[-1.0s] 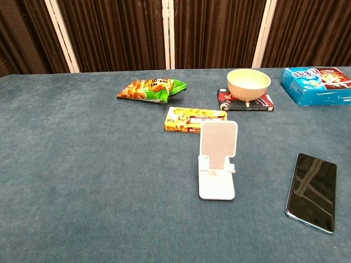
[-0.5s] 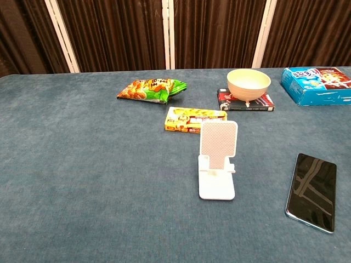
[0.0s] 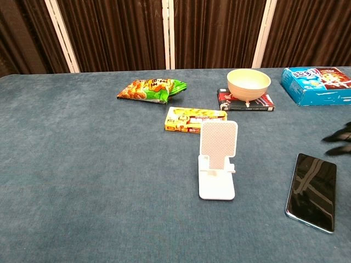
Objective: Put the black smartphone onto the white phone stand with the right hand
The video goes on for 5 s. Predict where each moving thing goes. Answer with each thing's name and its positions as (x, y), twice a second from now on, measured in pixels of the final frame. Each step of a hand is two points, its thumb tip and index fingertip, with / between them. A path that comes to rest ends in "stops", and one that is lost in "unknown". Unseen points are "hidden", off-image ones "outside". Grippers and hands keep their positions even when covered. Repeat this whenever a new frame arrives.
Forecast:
black smartphone: (313, 192) (313, 192) (313, 192) (313, 192) (316, 173) (323, 126) (296, 86) (253, 77) (230, 102) (223, 113) (223, 118)
right robot hand: (350, 184)/(325, 153) (350, 198)/(294, 172) (343, 204)/(275, 181) (337, 204)/(277, 186) (336, 185)/(287, 172) (341, 139)/(293, 128) (309, 106)/(265, 95) (269, 101)/(223, 98) (248, 129)/(202, 130) (242, 140)/(196, 142) (241, 145)/(195, 146)

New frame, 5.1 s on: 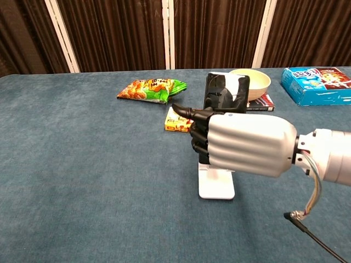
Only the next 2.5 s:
right robot hand: (241, 146)/(195, 147) (240, 153)/(194, 154) (241, 148)/(195, 150) (244, 154)/(188, 150) (253, 144)/(181, 130) (262, 129)/(189, 111)

